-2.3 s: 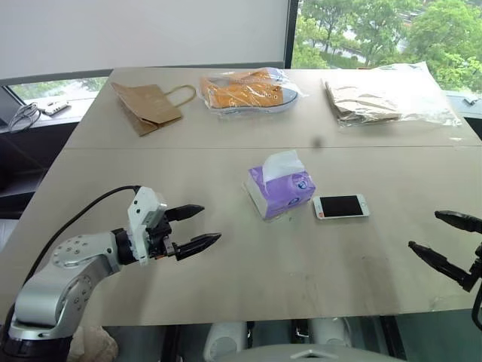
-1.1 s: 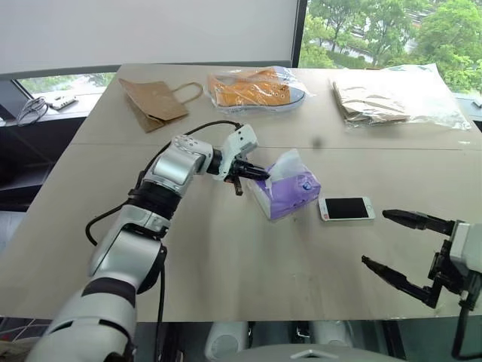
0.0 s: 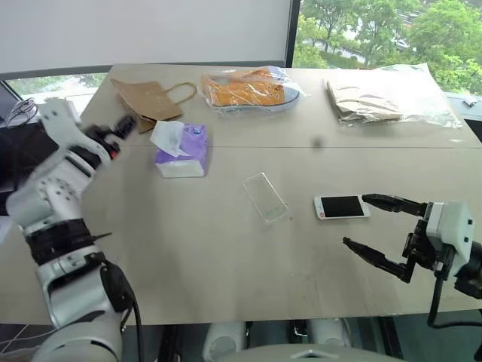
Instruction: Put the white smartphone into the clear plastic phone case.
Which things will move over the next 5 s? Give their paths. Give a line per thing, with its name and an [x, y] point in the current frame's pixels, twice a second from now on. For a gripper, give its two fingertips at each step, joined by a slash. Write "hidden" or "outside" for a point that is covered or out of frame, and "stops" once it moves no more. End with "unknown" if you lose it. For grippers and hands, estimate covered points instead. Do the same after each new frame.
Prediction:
clear plastic phone case: [267, 198] [268, 198] [270, 198] [263, 202] [269, 208] [275, 210] [283, 209] stops
left gripper: [131, 118]/[136, 122] [176, 131]/[177, 137] [237, 177]/[233, 186] [255, 205]/[253, 212] [265, 217]/[264, 221] [273, 220]/[273, 223] [281, 218]/[281, 221] [283, 206]/[285, 229] [267, 198]/[275, 232] [255, 200]/[266, 234] [253, 205]/[265, 242]
right gripper: [361, 197]/[343, 239] [366, 201]/[344, 243] [372, 209]/[345, 250] [372, 219]/[347, 261] [373, 211]/[354, 251] [375, 196]/[361, 235] [372, 191]/[360, 230] [362, 188]/[350, 225] [356, 187]/[349, 221] [351, 190]/[350, 221] [348, 193]/[350, 220]

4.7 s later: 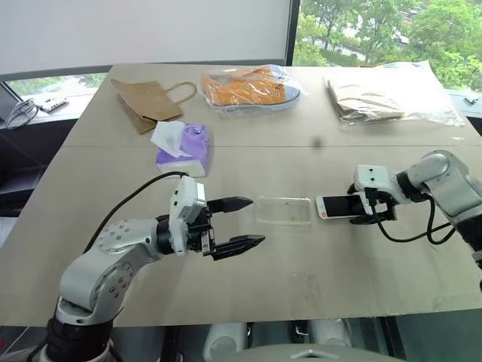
white smartphone: [343, 207] [343, 205] [311, 202] [289, 204] [291, 207] [292, 212] [293, 211] [289, 212] stops
left gripper: [254, 201]/[266, 237] [252, 208]/[264, 246] [230, 208]/[245, 238] [227, 206]/[240, 235] [228, 208]/[241, 238] [233, 209]/[245, 238] [240, 204]/[251, 234] [244, 208]/[250, 227] [248, 213]/[250, 220] [251, 214]/[252, 218] [254, 215]/[255, 218]
right gripper: [347, 192]/[349, 221] [349, 194]/[351, 219] [319, 191]/[316, 218] [297, 191]/[298, 216] [295, 193]/[301, 219] [295, 198]/[297, 225] [310, 192]/[310, 195] [310, 206]/[311, 209] [311, 220]/[311, 223] [302, 221]/[301, 224] [278, 207]/[277, 210]

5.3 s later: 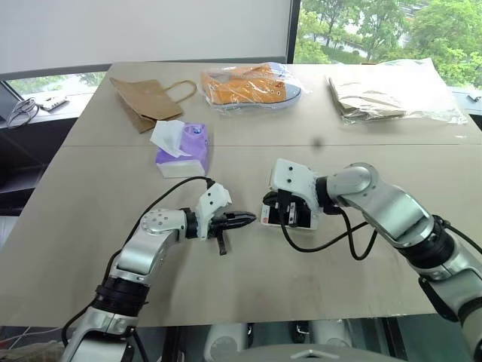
white smartphone: [289, 214] [288, 214] [288, 213] [288, 213] [288, 213] [287, 213] [290, 212] [296, 214] [302, 219] stops
right gripper: [264, 198]/[263, 201] [299, 197]/[298, 200] [316, 194]/[309, 217] [310, 195]/[305, 225] [300, 196]/[300, 229] [298, 200]/[298, 229] [301, 199]/[300, 227] [307, 200]/[306, 229] [313, 205]/[313, 233] [316, 206]/[316, 235] [307, 198]/[304, 223]

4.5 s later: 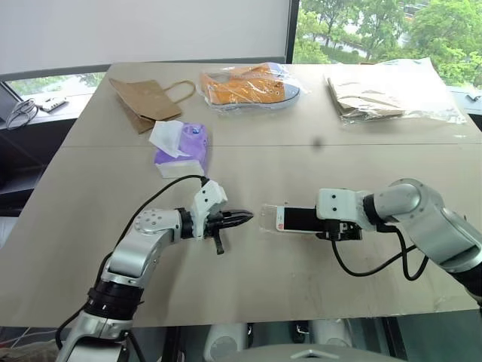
white smartphone: [305, 219] [305, 219] [305, 219] [305, 219] [306, 221] [306, 222] [306, 223] [307, 223] [307, 222] [295, 221] [289, 218]
left gripper: [254, 214]/[255, 216] [252, 213]/[253, 216] [251, 222]/[252, 224] [252, 227]/[252, 229] [252, 227]/[252, 229] [250, 225]/[251, 227] [248, 222]/[249, 225] [249, 219]/[250, 222] [258, 216]/[259, 219] stops
right gripper: [316, 206]/[316, 235] [307, 198]/[304, 223] [291, 211]/[289, 222] [282, 218]/[282, 221] [282, 219]/[282, 222] [286, 214]/[285, 217] [290, 207]/[290, 210] [318, 206]/[317, 209] [337, 221]/[336, 224] [325, 223]/[324, 226] [318, 220]/[317, 223]

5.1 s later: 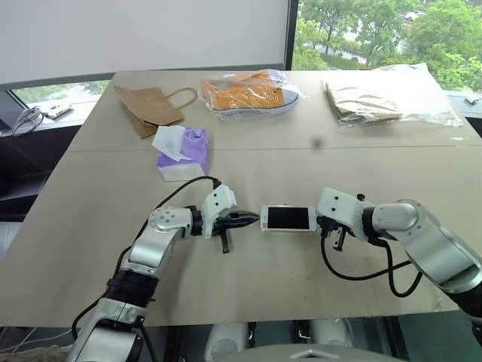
left gripper: [259, 216]/[260, 219] [256, 217]/[257, 220] [261, 209]/[261, 212] [279, 216]/[280, 219] [280, 216]/[281, 219] [279, 217]/[280, 220] [278, 218]/[279, 221] [279, 219]/[280, 222] [278, 219]/[279, 222] [274, 207]/[275, 210] [243, 204]/[256, 227]
right gripper: [317, 219]/[316, 222] [318, 217]/[317, 220] [326, 216]/[325, 219] [316, 207]/[316, 210] [310, 223]/[309, 226] [308, 221]/[307, 224] [302, 226]/[302, 229] [305, 216]/[305, 219] [303, 210]/[302, 213] [300, 208]/[300, 211] [362, 203]/[345, 224]

